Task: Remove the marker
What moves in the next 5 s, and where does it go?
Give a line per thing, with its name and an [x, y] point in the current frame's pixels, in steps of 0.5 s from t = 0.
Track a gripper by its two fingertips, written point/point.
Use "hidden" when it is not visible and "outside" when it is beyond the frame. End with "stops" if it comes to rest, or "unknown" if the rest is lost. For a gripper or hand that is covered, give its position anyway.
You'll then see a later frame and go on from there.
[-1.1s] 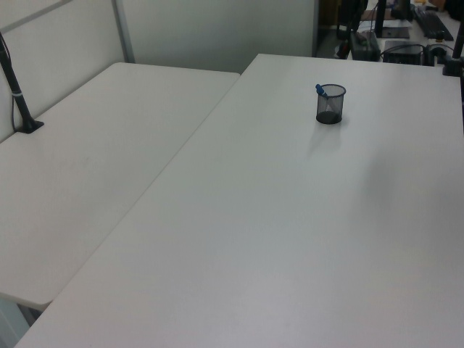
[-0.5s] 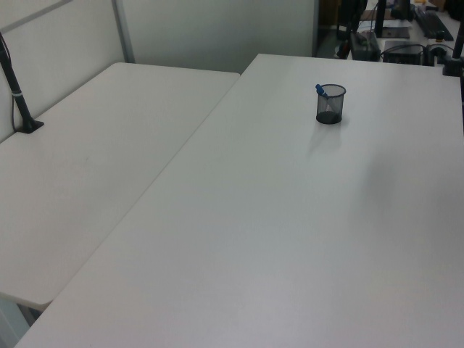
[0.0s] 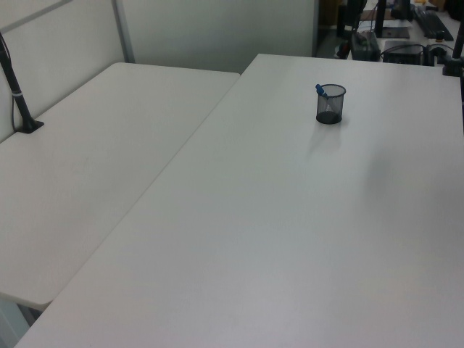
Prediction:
blue and white marker: [327, 102] [327, 102] [327, 102] [327, 102] [328, 103] [329, 101] [330, 82] [335, 80] [336, 101] [317, 136] [309, 147]
gripper: [353, 28]/[347, 39] [361, 32]/[364, 45] [349, 58]/[349, 74] [332, 71]/[327, 83] [318, 84]/[314, 92] [315, 87]/[314, 89] [315, 64]/[314, 67] [334, 35]/[333, 36] [318, 84]/[316, 85] [299, 121]/[296, 122] [284, 141]/[282, 143]

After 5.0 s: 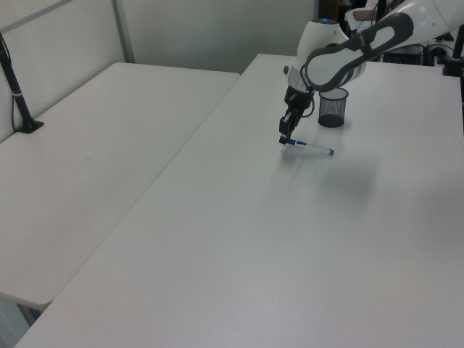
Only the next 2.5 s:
gripper: [285, 141]/[282, 143] [286, 135]/[278, 142] [296, 96]/[287, 106] [349, 40]/[339, 48] [370, 32]/[357, 39] [355, 31]/[343, 40]

